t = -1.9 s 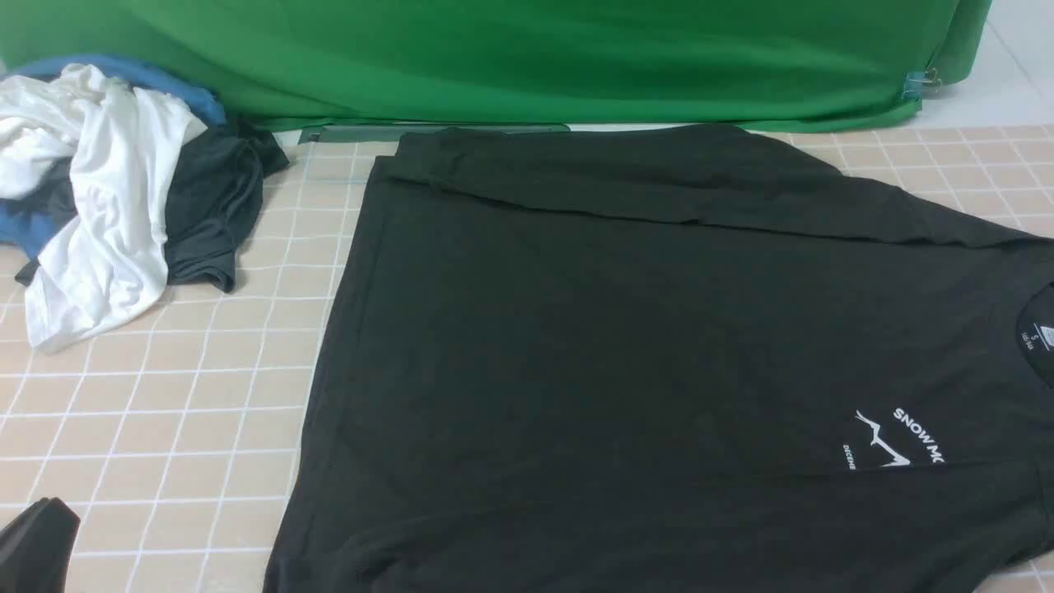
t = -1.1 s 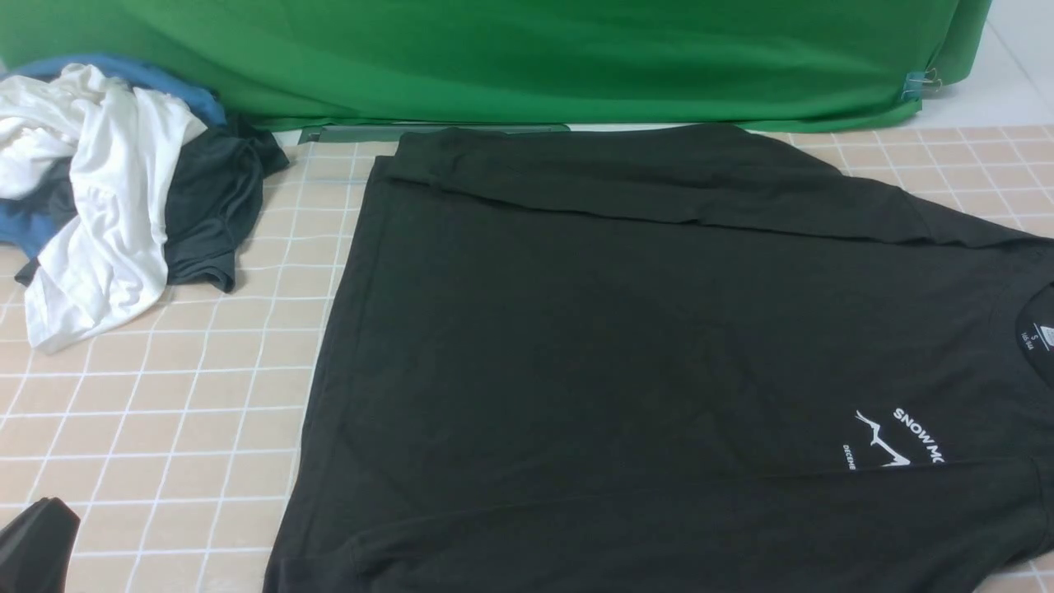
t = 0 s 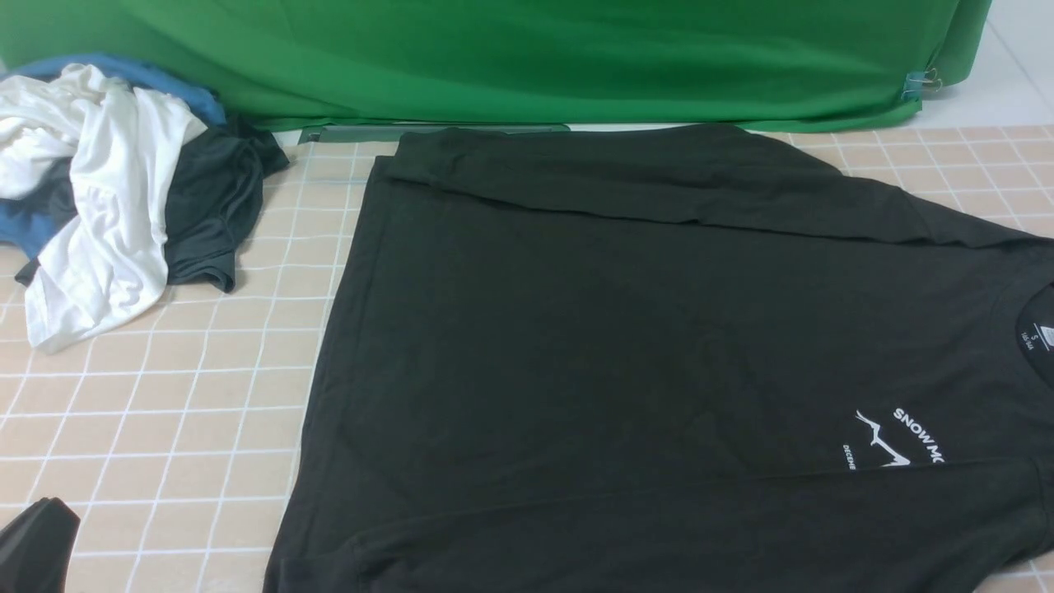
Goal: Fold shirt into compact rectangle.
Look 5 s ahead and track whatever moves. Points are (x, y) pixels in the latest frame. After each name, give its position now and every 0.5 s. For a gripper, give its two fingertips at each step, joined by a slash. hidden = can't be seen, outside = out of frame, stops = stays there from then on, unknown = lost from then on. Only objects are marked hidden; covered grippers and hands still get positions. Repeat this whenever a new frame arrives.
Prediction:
robot's left gripper: (50, 520)/(53, 519) (60, 492)/(62, 491) (66, 480)/(66, 478) outside (227, 567)/(230, 566) outside (269, 550)/(328, 536) (272, 580)/(333, 566) (296, 564)/(321, 558) (271, 560)/(332, 549) (301, 571)/(341, 566)

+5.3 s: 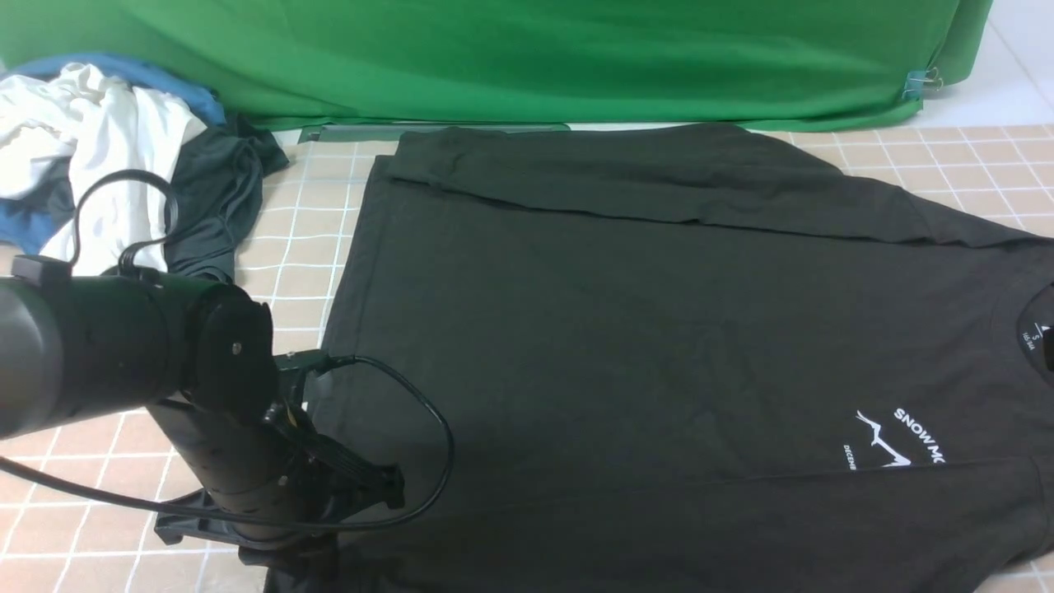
robot's left gripper: (321, 567)/(326, 567) (312, 552)/(316, 551) (337, 254)/(340, 254) (329, 219)/(332, 218) (357, 270)/(369, 268) (351, 150)/(400, 118) (408, 197)/(444, 167) (410, 169)/(438, 144) (410, 168)/(431, 149) (412, 164)/(413, 163) (400, 86)/(401, 84)

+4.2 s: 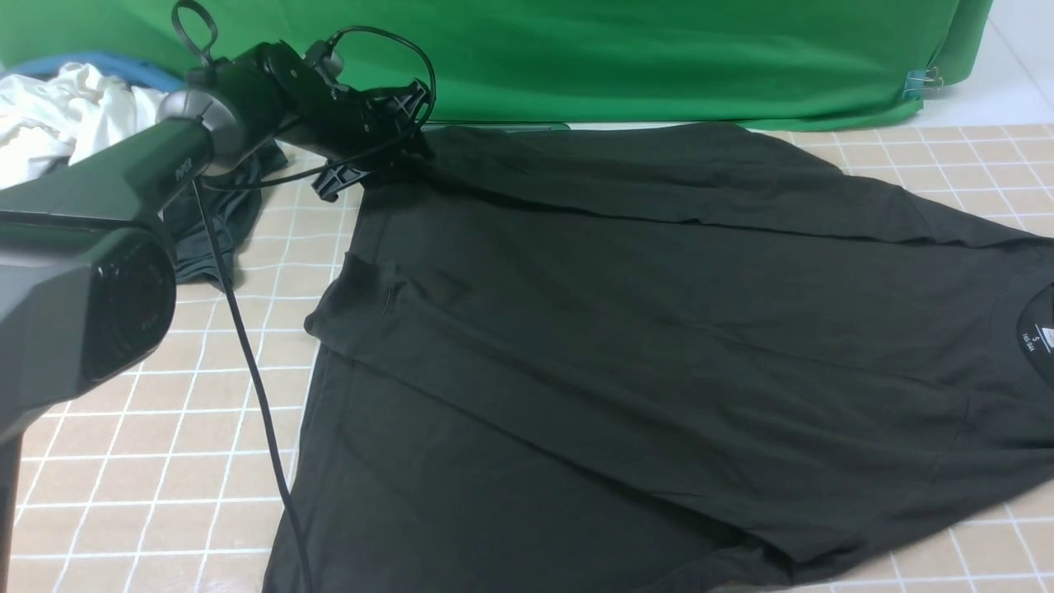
robot's left gripper: (409, 168)/(427, 152) (404, 133)/(406, 132) (384, 98)/(386, 97) (344, 236)/(346, 235) (329, 381)/(334, 379) (273, 399)/(344, 382) outside outside outside (262, 554)/(266, 554) (262, 547)/(267, 547)
robot's right gripper: outside outside outside outside outside (1044, 368)/(1048, 366) (1029, 397)/(1034, 395) (1026, 393)/(1034, 391) outside outside outside

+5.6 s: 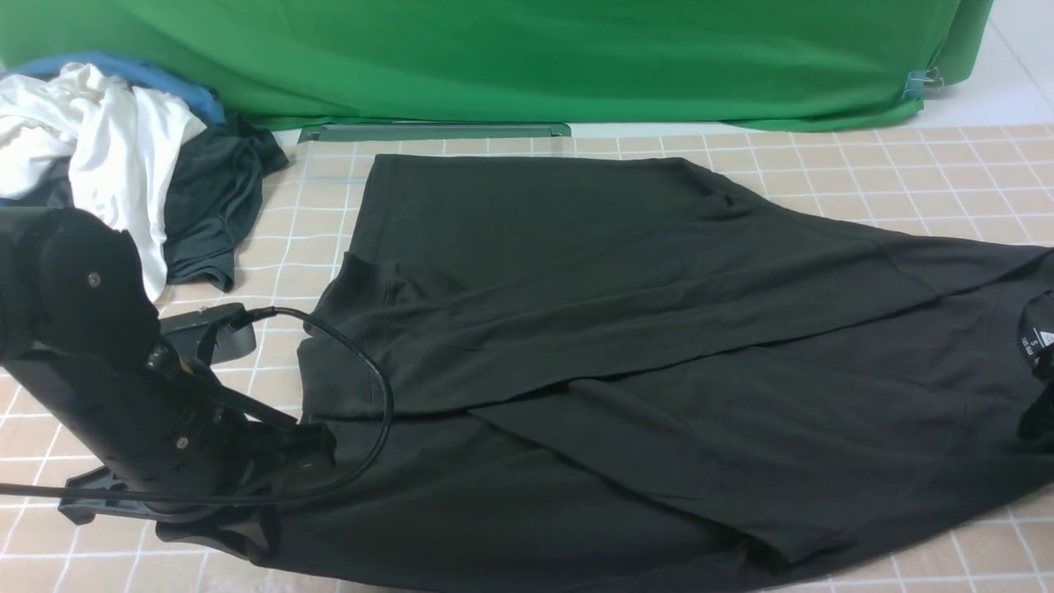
black long-sleeve shirt: (655, 379) (655, 379) (650, 383) (657, 412) (672, 364) (685, 318) (685, 306) stops
robot's left gripper: (259, 542)/(263, 541) (259, 538)/(263, 537) (252, 542)/(256, 541) outside (279, 404)/(283, 403) (352, 217)/(355, 216) (384, 224)/(386, 222) stops
robot's right gripper: (1034, 426)/outside (1022, 441)/outside outside outside outside outside outside outside (788, 233)/(843, 229) (760, 274)/(795, 270) (781, 260)/(787, 259)

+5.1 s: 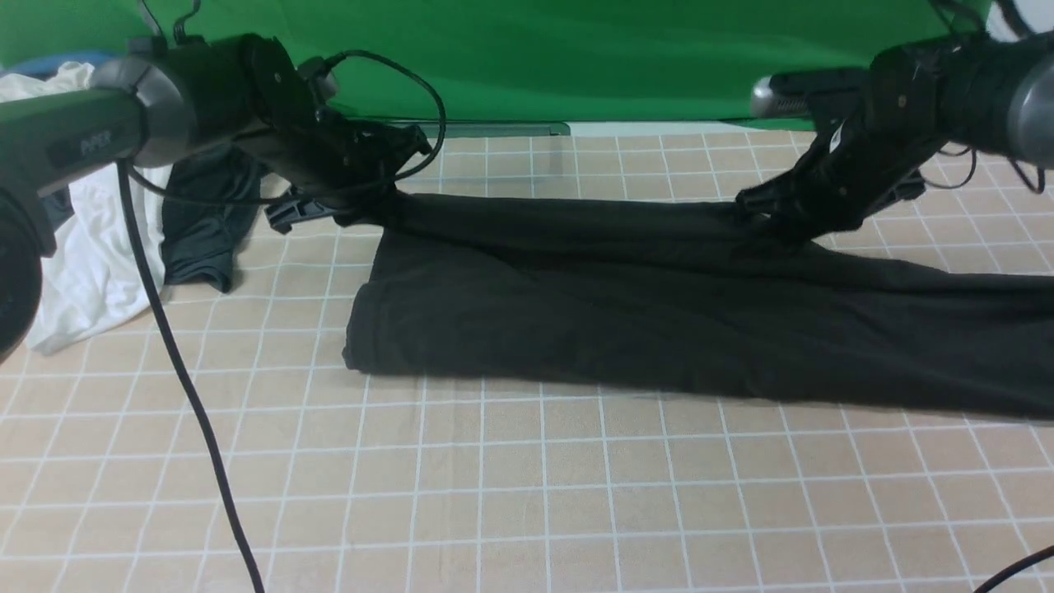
black long-sleeve shirt: (685, 301) (688, 292) (692, 283) (691, 282) (688, 277) (688, 277) (688, 277) (683, 290) (675, 310) stops
robot's left gripper: (390, 216)/(393, 215) (393, 168)/(396, 167) (380, 143)/(416, 122) (377, 168)/(396, 160) (385, 156)/(387, 155) (364, 221)/(373, 218) (349, 306)/(397, 292) (357, 378)/(359, 378) (305, 436)/(320, 433) (274, 387)/(349, 370) (332, 376)/(400, 349)
robot's right gripper: (789, 237)/(795, 236) (783, 182)/(792, 182) (800, 148)/(825, 145) (684, 253)/(687, 253) (663, 156)/(667, 155) (804, 97)/(807, 97) (839, 112)/(843, 111) (861, 177)/(864, 176) (948, 253)/(952, 252) outside outside

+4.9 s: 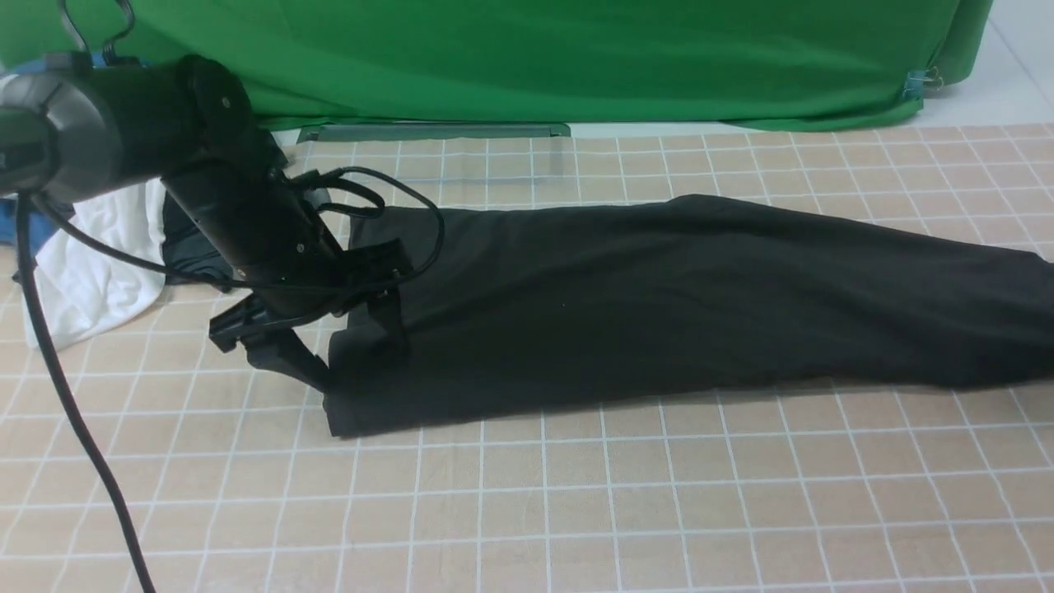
black long-sleeve shirt: (675, 310) (675, 310) (650, 324) (609, 354) (560, 410) (550, 413) (557, 438) (563, 462) (567, 483) (560, 490) (560, 491)
robot's left gripper: (332, 378)/(401, 350) (341, 414)/(408, 386) (384, 397)/(405, 387) (267, 435)/(293, 431) (185, 545)/(214, 544) (159, 536)/(188, 536) (176, 528)/(204, 527) (173, 540)/(202, 539) (184, 573)/(213, 571) outside (118, 523)/(200, 513)
robot's right gripper: outside outside outside outside outside (983, 356)/(1042, 354) (938, 389)/(998, 389) (1006, 437)/(1014, 438) outside (1051, 524)/outside (1034, 546)/outside

